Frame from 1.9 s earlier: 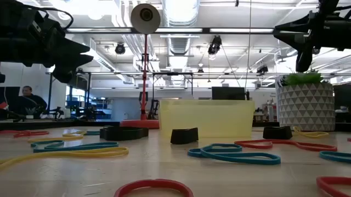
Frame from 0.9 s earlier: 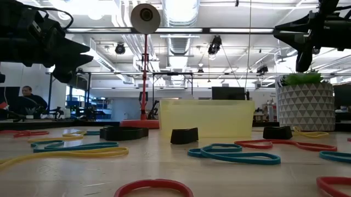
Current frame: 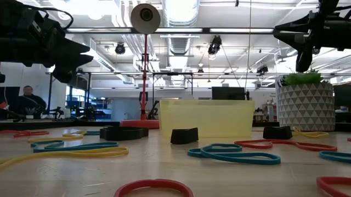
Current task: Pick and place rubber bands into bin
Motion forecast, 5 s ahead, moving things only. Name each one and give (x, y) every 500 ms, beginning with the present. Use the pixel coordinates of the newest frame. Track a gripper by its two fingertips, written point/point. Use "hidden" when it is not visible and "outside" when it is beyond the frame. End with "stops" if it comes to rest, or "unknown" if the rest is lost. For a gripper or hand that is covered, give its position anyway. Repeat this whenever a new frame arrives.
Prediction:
yellow rubber band: (256, 130) (256, 130) (256, 130) (256, 130) (256, 130) (256, 130) (256, 130) (256, 130) (256, 128) (244, 105) (215, 67)
robot's right gripper: (273, 30)/(272, 34) (277, 20)/(275, 25) (275, 8)/(274, 13) (238, 22)/(240, 28) (260, 90)/(263, 90) (258, 114)/(260, 115) (262, 132)/(261, 129) (260, 136)/(258, 134) (260, 138)/(259, 138) (236, 101)/(236, 101) (205, 54)/(205, 55)

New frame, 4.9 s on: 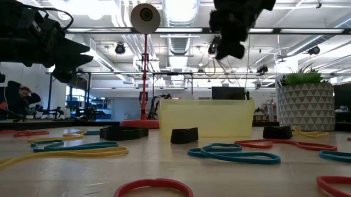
robot's left gripper: (93, 65)/(90, 59) (93, 65)/(90, 59) (94, 60)/(91, 53) outside (94, 72)/(95, 69) (107, 110)/(106, 112) (114, 111)/(115, 112) (108, 125)/(109, 127) (108, 133)/(108, 134) (137, 99)/(137, 99) (169, 49)/(169, 49)
robot's right gripper: (214, 58)/(214, 58) (200, 74)/(201, 76) (190, 49)/(193, 56) (189, 48)/(195, 56) (191, 49)/(197, 57) (225, 71)/(224, 71) (233, 89)/(231, 87) (235, 91)/(234, 89) (224, 86)/(228, 86) stops

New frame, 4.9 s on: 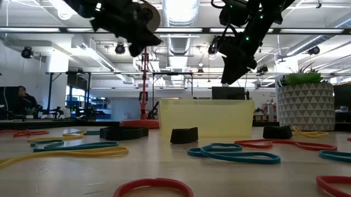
robot's left gripper: (162, 44)/(162, 44) (177, 79)/(178, 76) (120, 80)/(118, 76) (121, 117)/(118, 116) (119, 131)/(117, 132) (148, 88)/(148, 88) (180, 77)/(180, 77) (194, 57)/(194, 57) (172, 86)/(172, 85) (138, 80)/(135, 78) (109, 84)/(106, 82)
robot's right gripper: (222, 84)/(227, 85) (235, 86)/(238, 85) (227, 83)/(229, 81) (226, 83)/(227, 82) (229, 87)/(230, 85) (229, 86)/(231, 84) (232, 85)/(236, 82) (238, 87)/(242, 84) (239, 88)/(241, 84) (273, 96)/(262, 97) (293, 103)/(273, 103)

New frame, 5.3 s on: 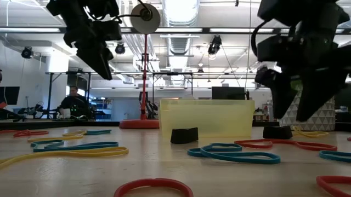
small black rubber band: (278, 132) (280, 133) (262, 104) (233, 60) hidden hidden hidden hidden hidden hidden hidden
yellow plastic bin: (207, 119) (207, 119) (202, 118) (194, 118) stops
yellow rubber band: (306, 132) (306, 132) (306, 132) (306, 132) (306, 132) (306, 132) (306, 132) (306, 132) (288, 118) (244, 81) hidden
robot's left gripper: (111, 78)/(108, 77) (111, 79)/(108, 77) (111, 79)/(108, 77) (112, 79)/(109, 78) (108, 81)/(105, 80) (102, 91)/(99, 90) (103, 90)/(100, 90) stops
robot's right gripper: (296, 123)/(276, 121) (289, 143)/(276, 139) (279, 128)/(279, 128) (201, 56)/(201, 56) (182, 87)/(186, 91) (264, 93)/(257, 94) (292, 121)/(278, 118) (307, 138)/(290, 134) (292, 140)/(287, 138) (239, 87)/(239, 87) (185, 75)/(187, 76)

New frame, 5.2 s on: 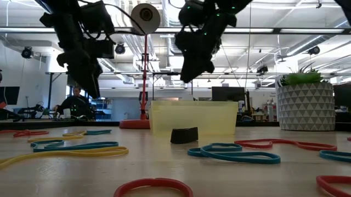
teal rubber band: (97, 132) (97, 132) (98, 132) (108, 125) (143, 97) hidden hidden hidden hidden hidden hidden
robot's left gripper: (99, 96)/(96, 96) (108, 109)/(104, 110) (100, 137)/(94, 139) (99, 140)/(98, 140) (150, 64)/(150, 64) (177, 77)/(177, 77) (135, 86)/(134, 84) (61, 104)/(58, 102) (25, 123)/(25, 125) (19, 129)/(20, 133) (36, 130)/(38, 132)
robot's right gripper: (182, 81)/(185, 84) (191, 70)/(193, 72) (204, 80)/(205, 82) (203, 84)/(204, 85) (200, 76)/(202, 77) (208, 66)/(210, 65) (230, 88)/(231, 85) (214, 77)/(214, 75) (212, 78)/(213, 76) stops

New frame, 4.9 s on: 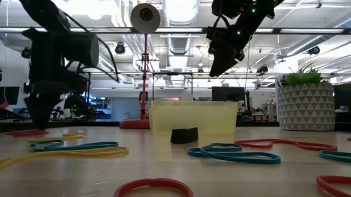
red rubber band: (28, 133) (29, 134) (59, 132) (77, 132) (77, 132) (77, 132) (77, 132) (77, 132) (77, 132) (86, 129) (126, 118)
robot's left gripper: (38, 128)/(40, 129) (31, 138)/(31, 140) (61, 128)/(61, 128) (108, 98)/(108, 98) (95, 117)/(97, 117) (87, 126)/(89, 128) (80, 119)/(82, 121) (78, 126)/(80, 129) (78, 132)/(78, 134) (76, 143)/(76, 143) (141, 100)/(141, 100)
robot's right gripper: (210, 77)/(215, 76) (210, 77)/(215, 76) (211, 77)/(215, 77) (213, 79)/(217, 78) (215, 81)/(219, 80) (215, 82)/(219, 80) (216, 83)/(219, 81) (218, 86)/(221, 84) (220, 88)/(223, 87) stops

